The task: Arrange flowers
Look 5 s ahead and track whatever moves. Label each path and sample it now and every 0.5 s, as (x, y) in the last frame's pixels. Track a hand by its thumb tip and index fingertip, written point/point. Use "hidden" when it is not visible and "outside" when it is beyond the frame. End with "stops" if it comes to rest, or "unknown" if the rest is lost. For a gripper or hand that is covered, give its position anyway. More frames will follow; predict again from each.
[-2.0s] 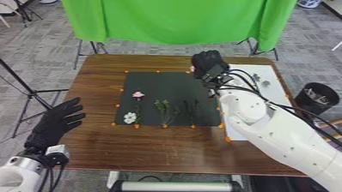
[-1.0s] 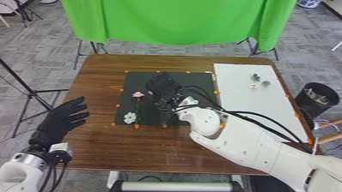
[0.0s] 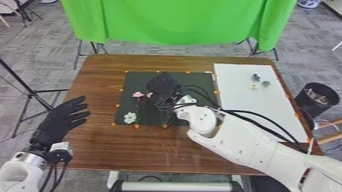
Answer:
white flower: (253, 86) (253, 86) hidden hidden hidden hidden hidden (176, 95) (173, 99) (170, 101) (171, 101)
right hand: (153, 100)/(149, 89) (154, 90)/(156, 73) (189, 85)/(197, 61) (241, 88)/(250, 67) (251, 93)/(256, 78) (247, 90)/(250, 80) (229, 88)/(230, 79) (192, 97)/(190, 88) (176, 103)/(171, 94) (175, 105)/(170, 94) (193, 100)/(191, 86)

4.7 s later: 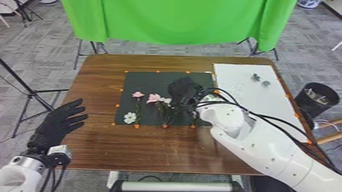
right hand: (175, 105)/(170, 93) (204, 97)/(204, 81) (234, 89)/(239, 69) (254, 86)/(261, 66) (260, 91)/(265, 77) (261, 90)/(263, 81) (230, 79)/(231, 71) (189, 88)/(186, 78) (189, 92)/(187, 82) (190, 95)/(189, 85) (191, 92)/(190, 81)

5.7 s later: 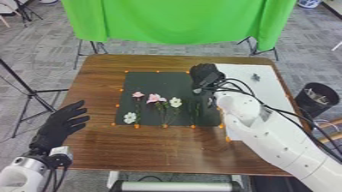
dark blue flower: (255, 77) hidden hidden hidden hidden hidden hidden (208, 113) stops
left hand: (85, 125)/(87, 110) (85, 126)/(86, 111) (84, 126)/(85, 111) (84, 126)/(85, 111) (84, 126)/(85, 111) (84, 126)/(85, 110) (85, 126)/(86, 111) (86, 125)/(88, 111) (91, 121)/(89, 105) (97, 114)/(89, 96) (101, 111)/(94, 93)
right hand: (193, 88)/(191, 75) (224, 86)/(228, 68) (247, 86)/(253, 66) (253, 88)/(253, 71) (250, 86)/(251, 76) (223, 84)/(223, 74) (207, 110)/(205, 101) (205, 109)/(205, 99) (215, 105)/(217, 94) (232, 99)/(237, 87) (235, 97)/(239, 85)

